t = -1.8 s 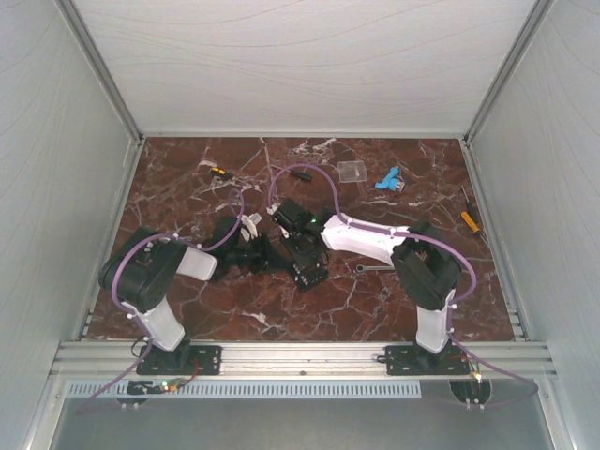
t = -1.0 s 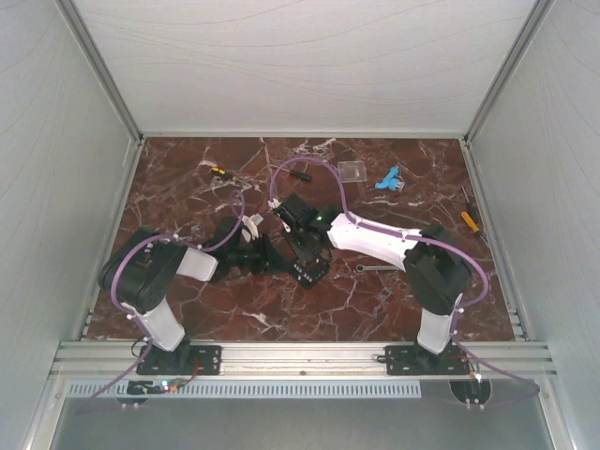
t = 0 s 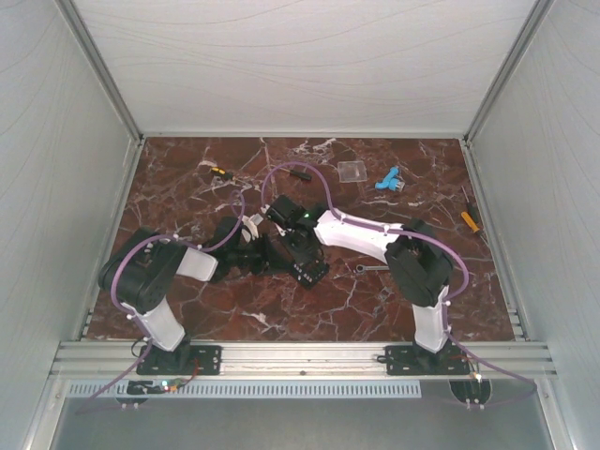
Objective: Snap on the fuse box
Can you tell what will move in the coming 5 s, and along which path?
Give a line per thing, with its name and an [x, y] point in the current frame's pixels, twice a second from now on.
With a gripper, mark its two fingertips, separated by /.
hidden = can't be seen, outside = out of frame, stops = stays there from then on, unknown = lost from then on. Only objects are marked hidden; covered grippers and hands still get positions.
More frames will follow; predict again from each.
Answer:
left gripper: [292, 265]/[290, 270] [292, 265]/[290, 270] [292, 265]/[290, 270] [292, 265]/[290, 270] [292, 265]/[290, 270] [292, 266]/[289, 270] [292, 265]/[289, 270] [293, 260]/[290, 265] [300, 255]/[296, 260] stops
right gripper: [303, 264]/[307, 262] [304, 263]/[308, 262] [303, 264]/[308, 262] [303, 264]/[307, 262] [302, 262]/[307, 260] [314, 256]/[319, 255] [330, 254]/[335, 254] [313, 256]/[317, 256] [308, 259]/[312, 259] stops

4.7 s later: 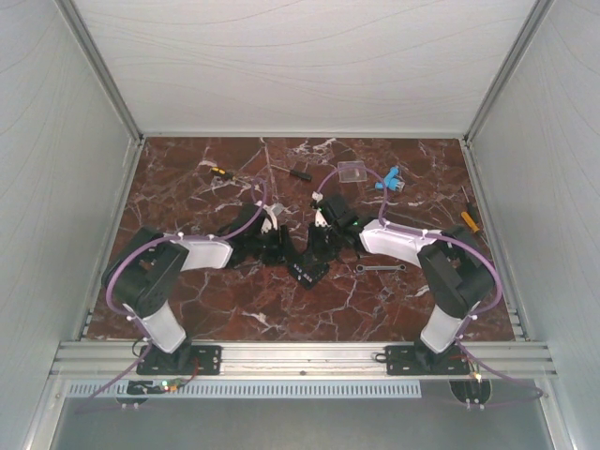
left gripper: [302, 257]/[297, 262] [302, 257]/[297, 262] [303, 256]/[299, 262] [304, 257]/[300, 263] [290, 249]/[288, 254] [282, 247]/[280, 252] stops
right gripper: [307, 261]/[311, 261] [307, 261]/[311, 261] [306, 261]/[311, 261] [306, 264]/[311, 263] [330, 245]/[341, 245] [347, 236]/[360, 236] [355, 236]/[371, 237] [360, 242]/[377, 242] [362, 248]/[379, 247] stops

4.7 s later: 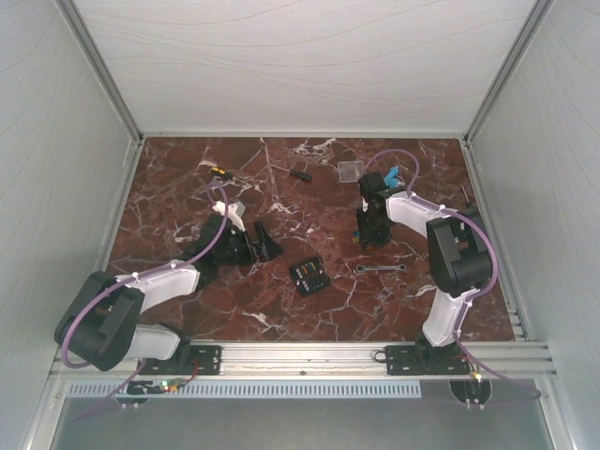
small orange fuse: [356, 241] [356, 241] hidden hidden [310, 242] [309, 240] [308, 240] [306, 243] [297, 256] [301, 269] hidden
left gripper: [283, 249]/[281, 253] [283, 249]/[281, 253] [286, 251]/[284, 255] [303, 249]/[301, 253] [311, 244]/[309, 248] [311, 243]/[309, 247] [309, 241]/[308, 245] [306, 244]/[305, 247] [297, 256]/[295, 260] [299, 268]/[297, 272] [299, 269]/[297, 273]
right gripper: [363, 248]/[377, 247] [362, 247]/[373, 247] [359, 249]/[367, 250] [330, 237]/[334, 239] [309, 237]/[311, 241] [306, 236]/[308, 240] [304, 235]/[307, 240] [311, 228]/[315, 234] [318, 237]/[315, 250] [305, 254]/[303, 267] [299, 266]/[302, 272]

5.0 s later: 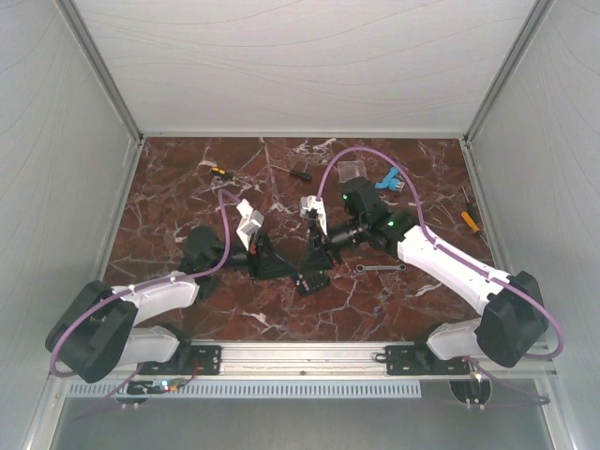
right gripper: [299, 266]/[302, 272] [302, 267]/[305, 271] [313, 268]/[317, 272] [317, 268]/[320, 271] [316, 269]/[320, 272] [315, 270]/[319, 273] [313, 271]/[317, 274] [311, 272]/[316, 274] [316, 270]/[321, 272] stops

